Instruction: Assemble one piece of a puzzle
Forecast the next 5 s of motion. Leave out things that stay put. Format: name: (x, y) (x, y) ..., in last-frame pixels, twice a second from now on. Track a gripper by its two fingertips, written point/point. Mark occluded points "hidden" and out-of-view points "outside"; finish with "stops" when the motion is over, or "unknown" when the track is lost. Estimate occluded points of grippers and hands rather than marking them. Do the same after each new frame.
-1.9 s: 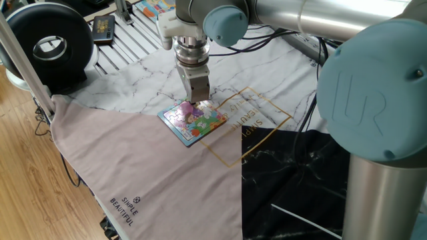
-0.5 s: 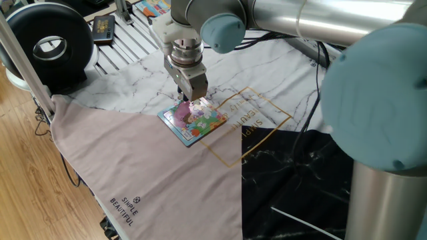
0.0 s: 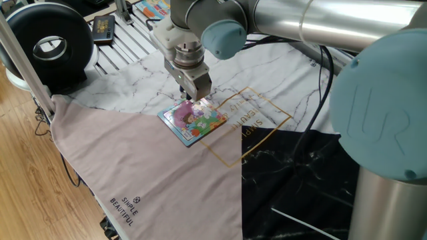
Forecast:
jigsaw puzzle piece: (186, 96) (187, 97) (186, 99) (189, 98) (183, 92) (177, 91) (184, 96) (193, 102) stops
gripper: (186, 92)/(185, 91) (187, 93)/(186, 91) (185, 95)/(184, 94) (186, 96)/(185, 95) (185, 91)/(183, 89) (174, 86)/(172, 85) (181, 94)/(179, 93) (197, 102)/(184, 98) (200, 103)/(185, 100) (200, 98)/(186, 94) (191, 88)/(186, 83)

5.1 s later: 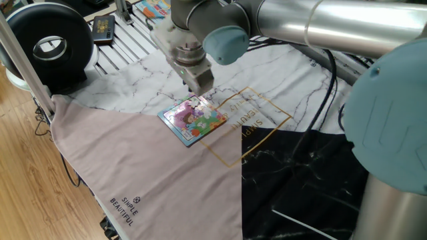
gripper: (190, 86)/(186, 81) (188, 86)/(184, 73) (191, 101)/(190, 84) (187, 108)/(188, 92) (180, 116)/(183, 101) (176, 116)/(180, 101) (179, 117)/(184, 103) (182, 119)/(188, 104) stops

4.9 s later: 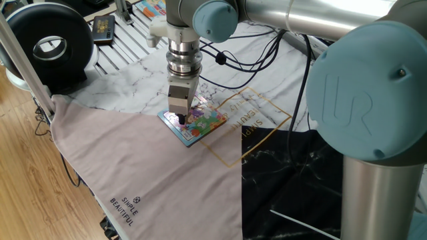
gripper: (183, 120)/(188, 106) (184, 121)/(190, 106) (185, 121)/(191, 107) (185, 121)/(191, 106) (187, 121)/(193, 106) (188, 121)/(194, 106) (189, 121)/(195, 106) (191, 121)/(196, 106) stops

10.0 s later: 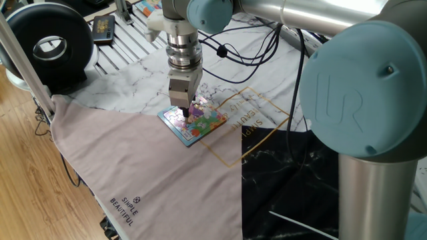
gripper: (187, 113)/(194, 98) (189, 114)/(196, 100) (189, 115)/(196, 101) (188, 116)/(196, 102) (190, 115)/(197, 101) (190, 109)/(197, 95) (179, 93)/(188, 79) (180, 87)/(190, 72) (184, 89)/(195, 74) (193, 92)/(202, 81) (194, 86)/(203, 77)

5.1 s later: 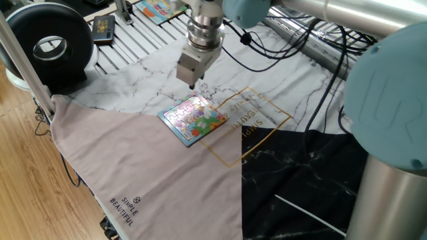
gripper: (192, 85)/(201, 76) (179, 77)/(189, 70) (183, 76)/(193, 68) (185, 79)/(195, 72) (184, 77)/(194, 69) (180, 83)/(191, 75) (194, 101)/(204, 93) (205, 104)/(215, 96) (214, 102)/(224, 94) (207, 106)/(221, 95) (207, 108)/(221, 97)

